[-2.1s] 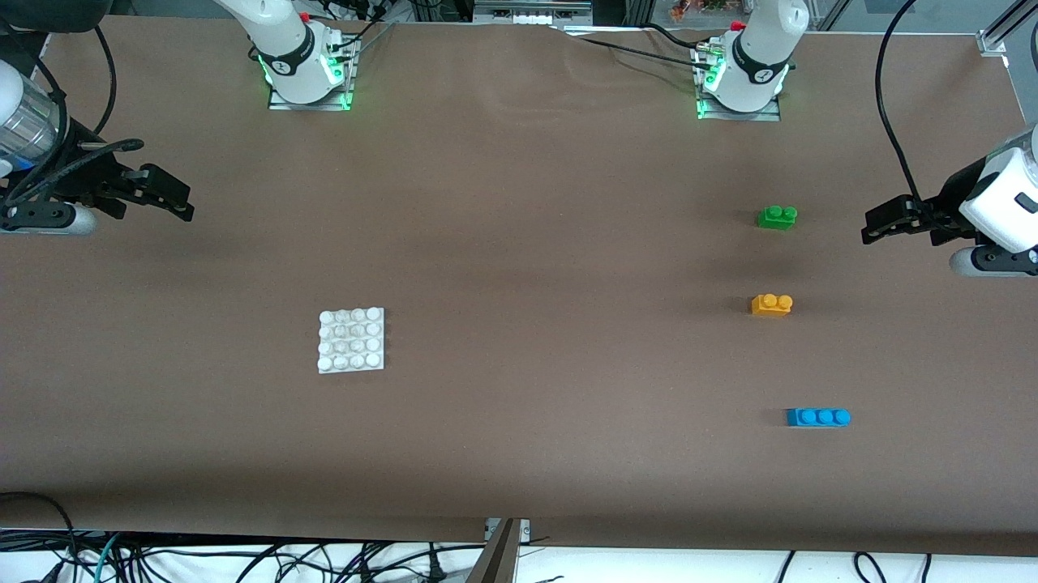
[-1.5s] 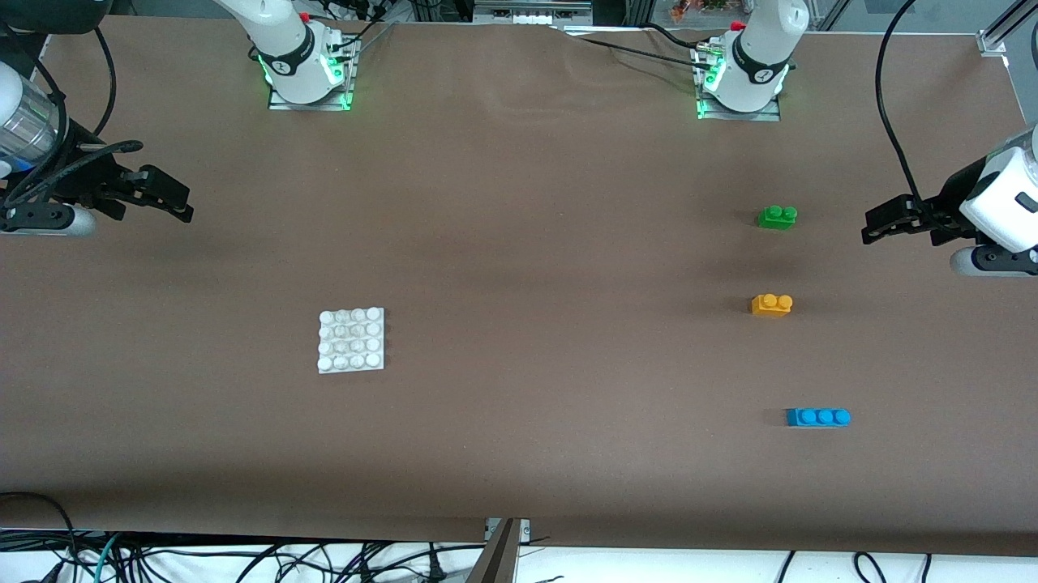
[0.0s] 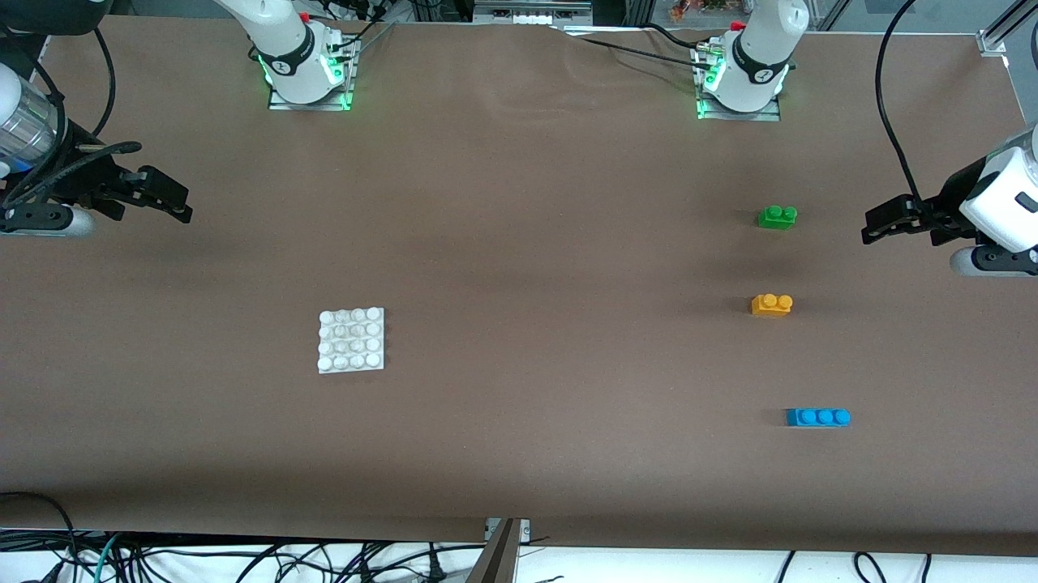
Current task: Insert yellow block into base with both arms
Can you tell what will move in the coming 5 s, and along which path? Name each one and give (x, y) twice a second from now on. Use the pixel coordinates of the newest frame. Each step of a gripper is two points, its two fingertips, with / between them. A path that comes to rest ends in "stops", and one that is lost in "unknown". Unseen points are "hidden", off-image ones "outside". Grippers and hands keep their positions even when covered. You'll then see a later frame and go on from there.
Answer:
robot's right gripper: (125, 214)/(186, 217) (125, 214)/(186, 217) (123, 214)/(184, 217) (120, 216)/(181, 219) (119, 217)/(180, 220) (120, 222)/(181, 225) (176, 268)/(231, 265) (269, 325)/(316, 324) (299, 336)/(341, 336) (306, 343)/(346, 343) (315, 347)/(347, 347)

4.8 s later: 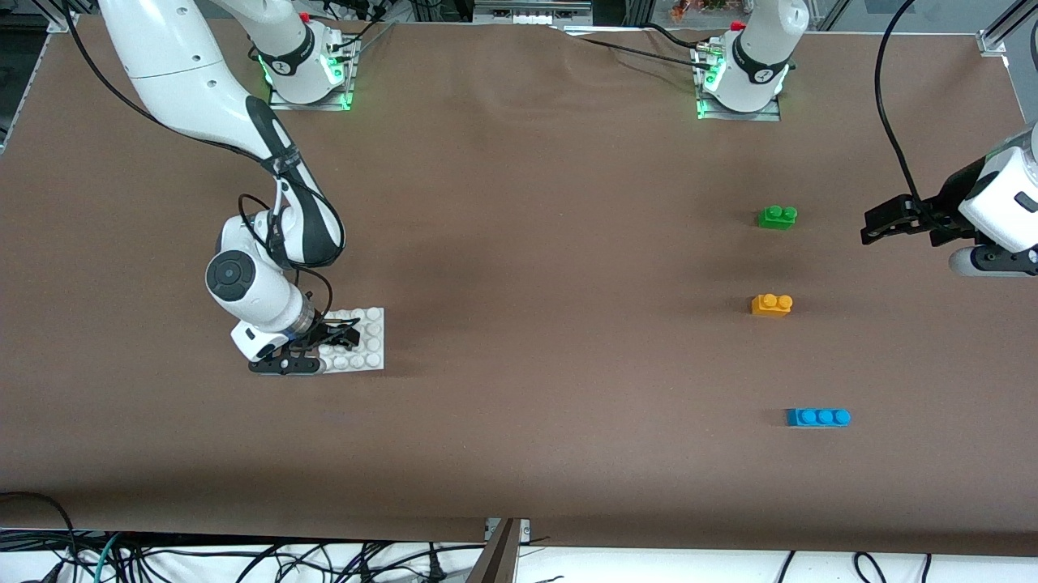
white studded base plate: (352, 340) (353, 340) (383, 336) (416, 332) (460, 322) (499, 313) (531, 304) (550, 293) stops
robot's left gripper: (865, 238)/(928, 239) (864, 238)/(928, 239) (864, 237)/(928, 239) (864, 237)/(928, 239) (864, 237)/(928, 239) (864, 237)/(928, 239) (863, 237)/(927, 239) (863, 237)/(926, 239) (857, 237)/(920, 239) (855, 237)/(919, 239) (816, 244)/(874, 248)
robot's right gripper: (311, 346)/(349, 347) (318, 347)/(346, 348) (338, 344)/(366, 345) (384, 337)/(412, 339) (435, 329)/(462, 330) (469, 318)/(497, 318) (504, 309)/(531, 310) (525, 294)/(552, 295) (514, 293)/(554, 296) (371, 299)/(424, 301) (156, 233)/(215, 233)

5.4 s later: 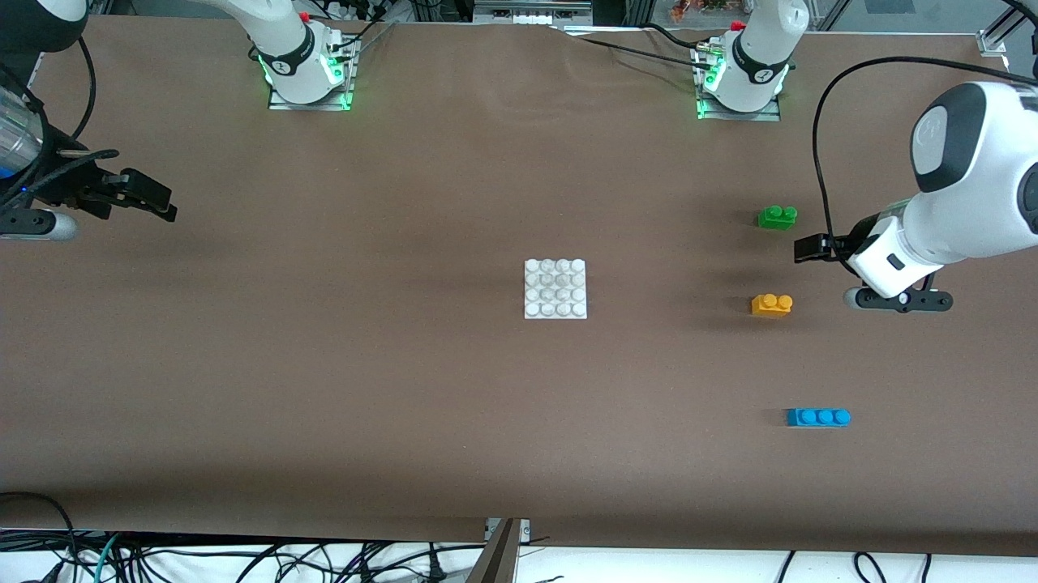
yellow block: (772, 304) (772, 304) (772, 304) (772, 304) (772, 304) (772, 304) (772, 304) (772, 304) (765, 307) (745, 307) (668, 290)
robot's left gripper: (798, 256)/(851, 258) (774, 273)/(822, 280) (770, 282)/(816, 290) (758, 290)/(802, 299) (750, 294)/(792, 302) (750, 295)/(791, 303) (753, 296)/(794, 305) (754, 297)/(790, 305) (757, 299)/(786, 305) (734, 299)/(765, 307) (654, 281)/(684, 288)

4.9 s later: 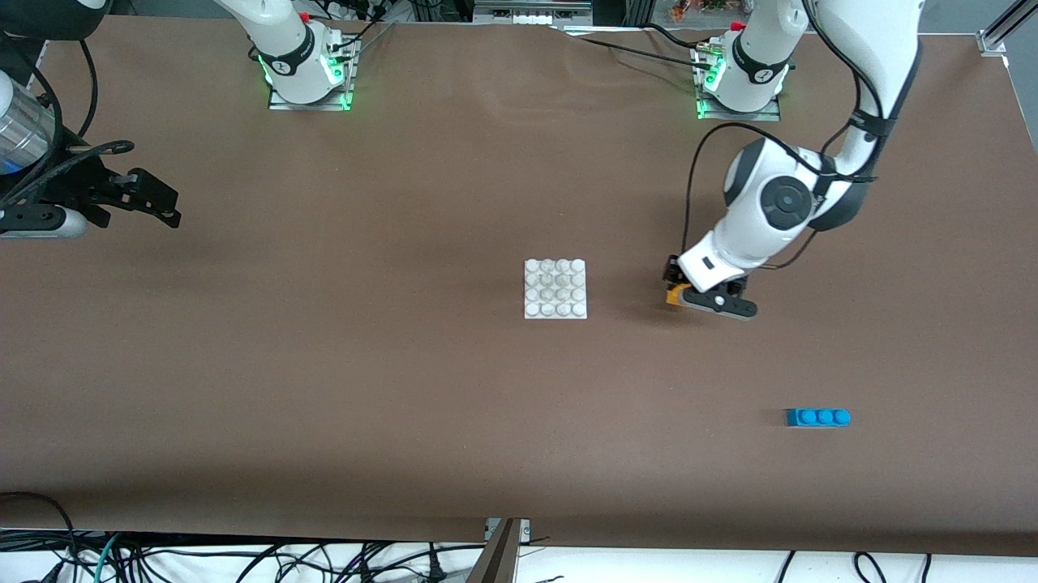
yellow block: (684, 295) (626, 275) (599, 266) hidden hidden (556, 272) stops
robot's left gripper: (671, 286)/(702, 293) (605, 262)/(637, 267) (565, 250)/(596, 255) (550, 259)/(581, 264) (543, 261)/(573, 265) (544, 265)/(574, 268) stops

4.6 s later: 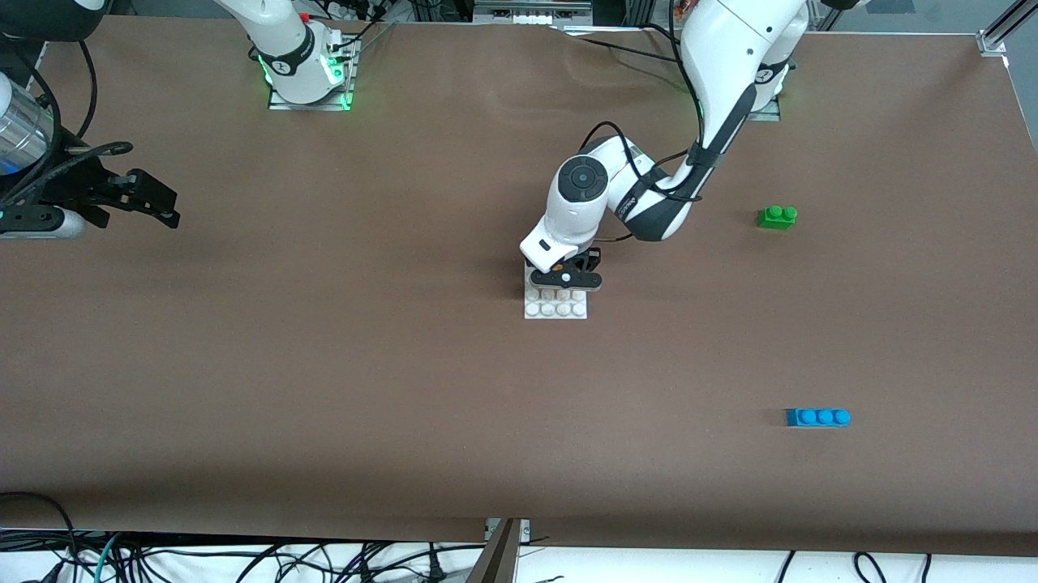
robot's left gripper: (541, 269)/(571, 271) (542, 269)/(571, 272) (541, 269)/(571, 271) (536, 266)/(575, 268) (534, 268)/(576, 270) (559, 275)/(608, 272) (660, 282)/(717, 279) (808, 260)/(868, 258) (863, 253)/(924, 248) stops

